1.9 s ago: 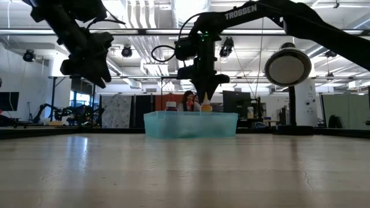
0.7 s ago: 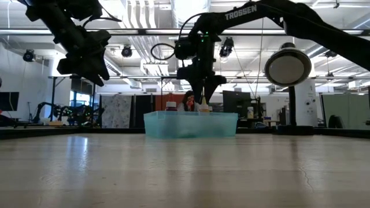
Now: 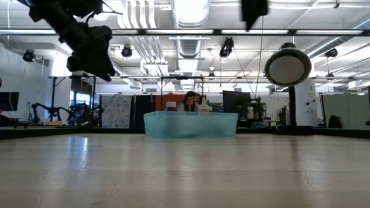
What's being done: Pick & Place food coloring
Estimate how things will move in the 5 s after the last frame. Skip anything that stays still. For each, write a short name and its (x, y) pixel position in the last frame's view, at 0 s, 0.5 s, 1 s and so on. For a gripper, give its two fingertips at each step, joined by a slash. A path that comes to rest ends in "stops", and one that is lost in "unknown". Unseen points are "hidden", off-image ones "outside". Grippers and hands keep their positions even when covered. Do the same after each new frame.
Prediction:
robot's right gripper: (240, 22)/(244, 31) outside/(359, 21) outside outside outside outside outside outside outside (266, 79)/(268, 79) (213, 71)/(217, 71)

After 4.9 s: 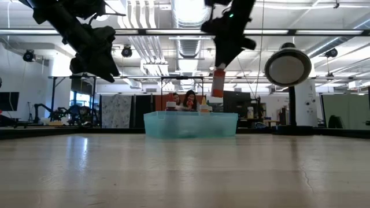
red food coloring bottle: (219, 81) (205, 101) (203, 103) (210, 117) stops
robot's left gripper: (114, 80)/(118, 77) (105, 86)/(110, 82) (105, 86)/(110, 82) (105, 86)/(110, 82) (105, 86)/(110, 82) (105, 86)/(110, 82) (106, 86)/(110, 82) (109, 84)/(113, 80) stops
robot's right gripper: (218, 67)/(222, 68) (202, 86)/(205, 86) (199, 88)/(203, 89) (206, 107)/(211, 107) (205, 100)/(213, 99) (229, 75)/(232, 75) (344, 1)/(305, 24) outside outside outside (317, 62)/(306, 65)

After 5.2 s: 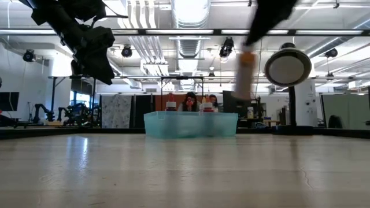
orange-yellow food coloring bottle: (245, 72) (225, 93) (204, 114) (188, 131) stops
robot's left gripper: (111, 83)/(114, 80) (110, 83)/(113, 80) (109, 85)/(113, 81) (107, 85)/(112, 83) (107, 85)/(112, 83) (107, 85)/(112, 83) (111, 83)/(115, 80) (154, 71)/(153, 70) (151, 102)/(151, 102) (150, 114)/(150, 113) (149, 120)/(150, 119)
robot's right gripper: (250, 49)/(251, 50) (200, 52)/(203, 53) (184, 80)/(187, 80) (185, 94)/(186, 94) (184, 90)/(187, 91) (182, 110)/(190, 112) (183, 91)/(188, 93) (212, 56)/(216, 57) (213, 51)/(217, 52) (214, 56)/(218, 57) (216, 62)/(219, 63)

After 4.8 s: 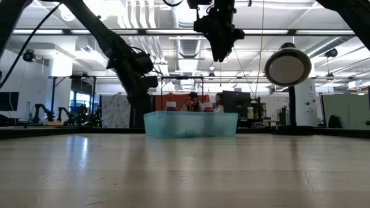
red food coloring bottle: (208, 117) (207, 117) (209, 117) (213, 116) (215, 114) stops
dark purple food coloring bottle: (171, 117) (170, 117) (169, 116) (168, 115) (158, 113) (153, 112) stops
orange-yellow food coloring bottle: (188, 131) (188, 131) (188, 132) (189, 134) (184, 136) (180, 137) stops
robot's left gripper: (149, 118)/(150, 118) (149, 120)/(149, 120) (147, 122)/(147, 122) (143, 121)/(143, 121) (137, 122)/(137, 122) (143, 110)/(143, 110) (175, 81)/(177, 77) (175, 68)/(182, 62) (181, 69)/(192, 60) (189, 98)/(203, 92) (180, 123)/(195, 121)
robot's right gripper: (216, 62)/(220, 62) (217, 61)/(219, 61) (217, 59)/(220, 59) (220, 53)/(222, 53) (227, 41)/(229, 41) (236, 50)/(238, 50) (246, 38)/(247, 38) (261, 36)/(263, 36) (274, 39)/(276, 40) (275, 41)/(276, 41) (270, 39)/(271, 39)

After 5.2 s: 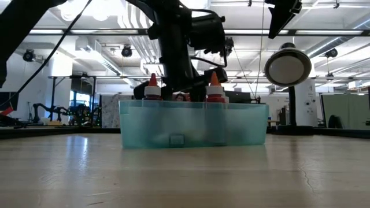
orange-yellow food coloring bottle: (180, 137) (180, 137) (180, 131) (180, 114) (165, 74) (172, 89) (202, 57) hidden hidden hidden hidden
robot's left gripper: (181, 129)/(196, 126) (176, 137)/(190, 135) (178, 138)/(188, 137) (178, 119)/(184, 118) (169, 72)/(174, 71) (166, 93)/(171, 91) (205, 40)/(207, 35) outside outside stops
robot's right gripper: (270, 39)/(271, 39) (269, 40)/(270, 40) (269, 41)/(270, 41) (269, 41)/(270, 41) (265, 40)/(266, 40) (247, 36)/(247, 37) outside outside outside outside outside

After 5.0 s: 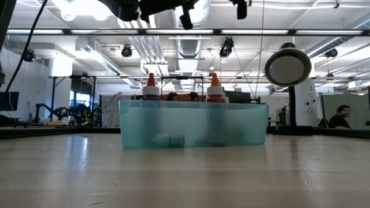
orange-yellow food coloring bottle: hidden hidden hidden hidden (219, 15) (215, 39) (205, 60) (210, 50) (226, 20) (285, 1) hidden
robot's left gripper: outside outside outside (213, 3)/outside (178, 51)/(185, 41) (121, 57)/(132, 55) (83, 90)/(97, 89) (70, 96)/(79, 97) (60, 106)/(66, 108) (74, 109)/(79, 109) (73, 110)/(77, 110)
robot's right gripper: outside outside outside outside (223, 7)/(225, 15) (228, 32)/(231, 38) (216, 47)/(219, 53) (200, 61)/(205, 66) (205, 19)/(211, 26) outside outside

